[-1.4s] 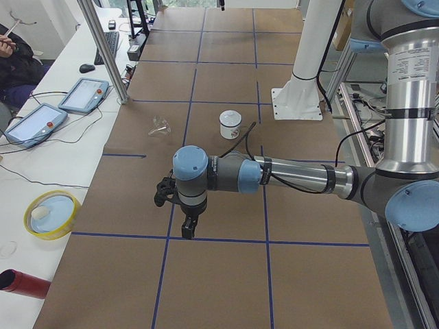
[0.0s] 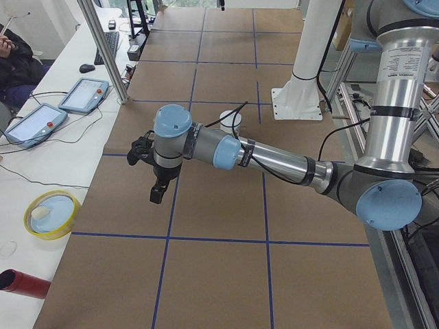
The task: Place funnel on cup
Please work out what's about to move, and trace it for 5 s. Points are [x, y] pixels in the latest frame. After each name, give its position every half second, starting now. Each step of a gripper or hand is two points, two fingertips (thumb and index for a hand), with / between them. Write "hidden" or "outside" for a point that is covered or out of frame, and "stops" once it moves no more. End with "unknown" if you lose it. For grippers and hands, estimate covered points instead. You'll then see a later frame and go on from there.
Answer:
human hand on the left: [6, 45]/[11, 47] [5, 44]/[10, 47] [4, 44]/[9, 47] [4, 43]/[8, 46] [3, 42]/[7, 44] [3, 40]/[7, 43] [4, 40]/[8, 43] [5, 40]/[10, 44] [5, 40]/[9, 42] [3, 39]/[7, 39] [1, 39]/[5, 36]
robot's left gripper: [159, 202]/[171, 181] [160, 181]/[170, 161] [190, 145]/[192, 127] [215, 130]/[214, 114] [224, 121]/[222, 108] [229, 120]/[227, 107] [231, 120]/[229, 109] [232, 120]/[230, 109] [231, 117]/[230, 112] [228, 110]/[227, 105] [230, 111]/[230, 105]

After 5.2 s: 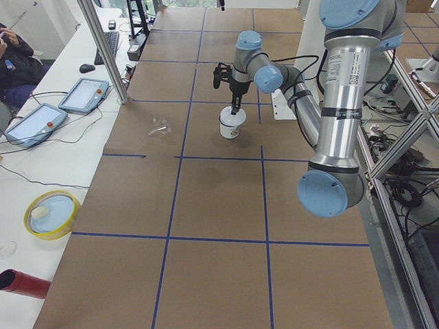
white round lid: [235, 116] [236, 131] [237, 143] [239, 148] stops
robot's left gripper: [235, 117]/[235, 111] [235, 130]/[235, 124] [238, 144]/[237, 138] [239, 151]/[238, 145] [240, 151]/[239, 145] [237, 149]/[234, 134] [208, 131]/[202, 115] [180, 120]/[168, 107] [167, 123]/[152, 114] [164, 125]/[150, 117] [156, 117]/[155, 116]

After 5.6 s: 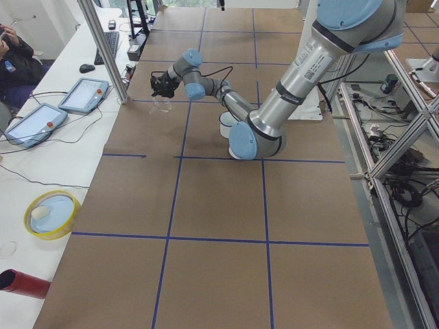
clear funnel: [161, 105] [189, 100] [216, 95] [225, 102] [232, 108] [231, 111] [230, 115] stops
human hand on the left: [2, 39]/[5, 35] [1, 40]/[5, 39] [1, 41]/[4, 44] [1, 40]/[4, 42] [1, 39]/[4, 40] [1, 38]/[5, 39] stops
robot's left gripper: [158, 90]/[158, 90] [187, 79]/[186, 78] [212, 89]/[211, 88] [224, 94]/[224, 93] [231, 103]/[230, 103] [231, 108]/[230, 108] [231, 110]/[230, 108] [229, 110]/[225, 99] [211, 124]/[212, 110] [193, 172]/[199, 154] [203, 233]/[209, 210]

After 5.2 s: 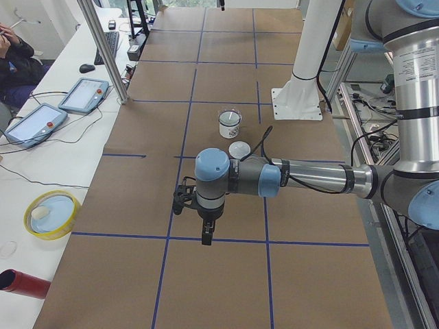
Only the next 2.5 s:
human hand on the left: [3, 38]/[8, 38] [3, 38]/[8, 37] [4, 38]/[8, 37] [5, 39]/[9, 38] [8, 46]/[14, 44] [10, 50]/[16, 47]
human hand on the right: [2, 27]/[7, 33] [4, 27]/[8, 33] [5, 27]/[10, 33] [8, 28]/[12, 34] [14, 34]/[16, 41] [19, 38]/[19, 45]
robot's left gripper: [208, 242]/[212, 218] [212, 237]/[214, 212] [210, 233]/[213, 208] [209, 233]/[213, 208] stops

